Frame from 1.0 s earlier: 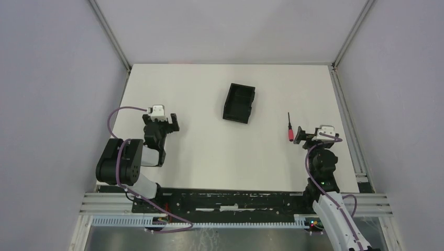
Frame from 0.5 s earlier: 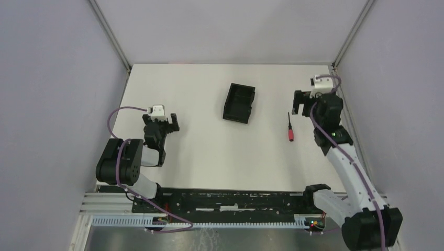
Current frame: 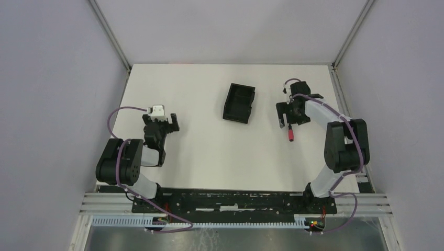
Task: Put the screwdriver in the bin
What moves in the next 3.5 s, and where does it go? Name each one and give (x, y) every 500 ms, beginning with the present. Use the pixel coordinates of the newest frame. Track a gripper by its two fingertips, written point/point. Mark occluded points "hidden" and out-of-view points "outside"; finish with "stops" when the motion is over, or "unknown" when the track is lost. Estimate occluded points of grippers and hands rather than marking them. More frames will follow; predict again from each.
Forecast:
red-handled screwdriver: (290, 128) (289, 126) (288, 101) (246, 92) (239, 97) (238, 103) stops
right gripper: (282, 127)/(300, 124) (286, 127)/(292, 127) (286, 103)/(291, 103) (245, 95)/(250, 94) (238, 99)/(244, 98) (233, 95)/(247, 95) (248, 98)/(268, 99) (277, 116)/(306, 116)

